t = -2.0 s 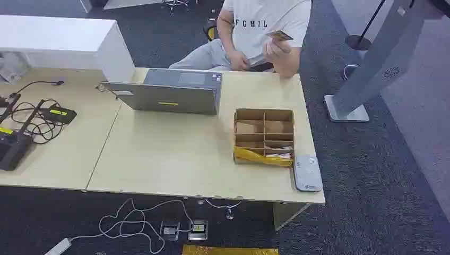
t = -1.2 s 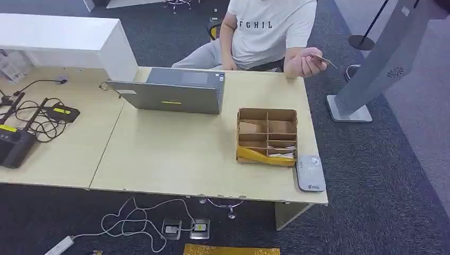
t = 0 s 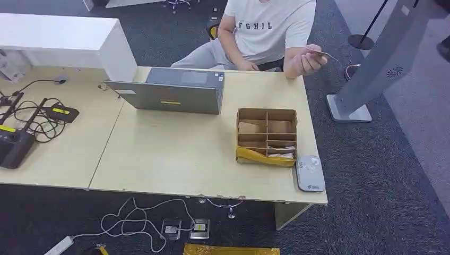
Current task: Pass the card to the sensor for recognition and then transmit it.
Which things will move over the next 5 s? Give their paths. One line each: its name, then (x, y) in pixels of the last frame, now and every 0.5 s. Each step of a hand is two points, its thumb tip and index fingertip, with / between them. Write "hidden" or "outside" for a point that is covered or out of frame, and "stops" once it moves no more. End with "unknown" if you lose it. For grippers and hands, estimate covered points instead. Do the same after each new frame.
yellow card: (323, 54) (357, 62) (344, 80) hidden hidden hidden (391, 97) (369, 125) (354, 141) (341, 152) (324, 160)
gray robot hand: outside (393, 87)/(418, 46) (384, 105)/(397, 60) (382, 111)/(389, 66) (387, 105)/(391, 72) (392, 99)/(393, 79) (392, 102)/(390, 90) (370, 129)/(368, 118) (355, 146)/(352, 135) (342, 156)/(339, 145) (325, 165)/(322, 154)
human hand on the left: (258, 67)/(255, 72) (258, 67)/(255, 72) (258, 67)/(255, 72) (260, 67)/(257, 72) (260, 67)/(257, 72) (260, 67)/(257, 72) (252, 66)/(249, 71) (229, 65)/(224, 71) (205, 66)/(197, 70) (185, 66)/(176, 66) (181, 66)/(172, 65)
human hand on the right: (319, 49)/(314, 55) (349, 57)/(352, 66) (347, 76)/(343, 84) (374, 89)/(371, 99) (337, 75)/(333, 84) (300, 61)/(296, 69) (247, 54)/(245, 58) (234, 57)/(232, 62) stops

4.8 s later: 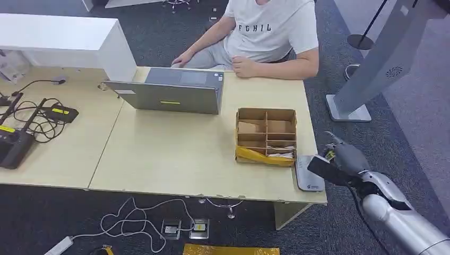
yellow card: (327, 158) (318, 162) (310, 167) (307, 168) (319, 152) (336, 128) (364, 83) (340, 82) (308, 92) (305, 94) (300, 93)
gray robot hand: (328, 163)/(326, 152) (320, 167)/(316, 157) (311, 172)/(307, 162) (309, 173)/(304, 163) (320, 157)/(315, 147) (336, 134)/(331, 123) (364, 89)/(356, 78) (341, 89)/(331, 78) (310, 99)/(301, 88) (307, 100)/(299, 90) (303, 104)/(297, 89)
human hand on the right: (234, 59)/(233, 64) (234, 59)/(233, 64) (234, 59)/(233, 64) (234, 59)/(233, 64) (234, 59)/(233, 64) (237, 58)/(235, 63) (257, 54)/(259, 60) (294, 64)/(313, 74) (277, 76)/(293, 91) (278, 83)/(292, 96) (279, 85)/(289, 94)

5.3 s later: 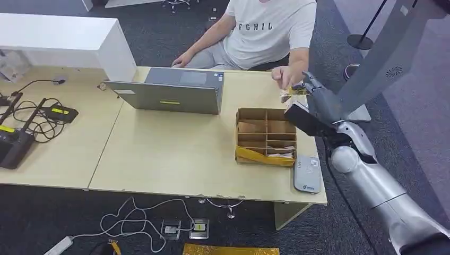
yellow card: (294, 92) (264, 65) (249, 73) (248, 81) stops
gray robot hand: (299, 108)/(295, 87) (299, 114)/(299, 80) (304, 122)/(306, 84) (308, 135)/(315, 92) (307, 148)/(316, 104) (302, 160)/(309, 117) (295, 155)/(302, 116) (287, 151)/(296, 118) (283, 152)/(292, 121) (282, 153)/(292, 123) (280, 154)/(288, 124)
human hand on the right: (281, 85)/(284, 89) (258, 62)/(260, 69) (245, 72)/(247, 78) (244, 80)/(248, 86) stops

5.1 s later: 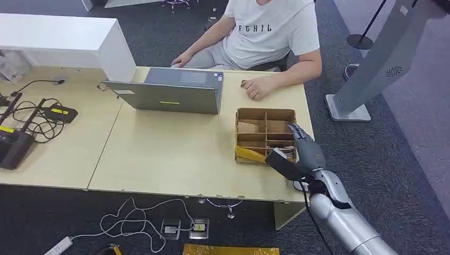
gray robot hand: (280, 154)/(288, 125) (279, 156)/(286, 128) (278, 157)/(284, 129) (280, 155)/(281, 140) (276, 159)/(282, 136) (274, 162)/(284, 129) (274, 162)/(284, 128) (271, 163)/(283, 127) (270, 164)/(282, 128) (267, 165)/(280, 129) (263, 166)/(276, 130)

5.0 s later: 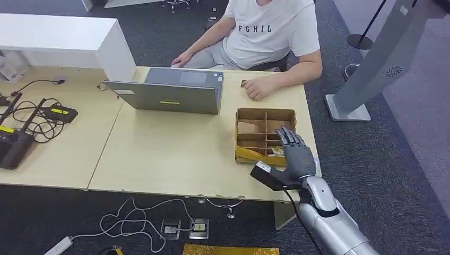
gray robot hand: (263, 166)/(276, 130) (267, 161)/(273, 137) (272, 155)/(270, 147) (271, 155)/(269, 148) (267, 157)/(268, 139) (261, 161)/(268, 125) (274, 150)/(285, 113) (282, 145)/(296, 106) (283, 144)/(296, 106) (283, 145)/(295, 107) (288, 142)/(298, 104)

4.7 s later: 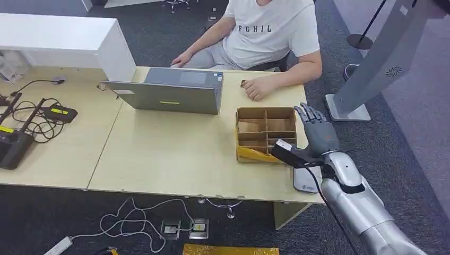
gray robot hand: (283, 145)/(295, 107) (291, 139)/(301, 102) (289, 142)/(296, 106) (286, 145)/(295, 112) (281, 151)/(285, 116) (276, 156)/(278, 120) (272, 162)/(273, 124) (272, 163)/(271, 127) (272, 161)/(269, 124) (273, 160)/(270, 127) (273, 155)/(270, 139)

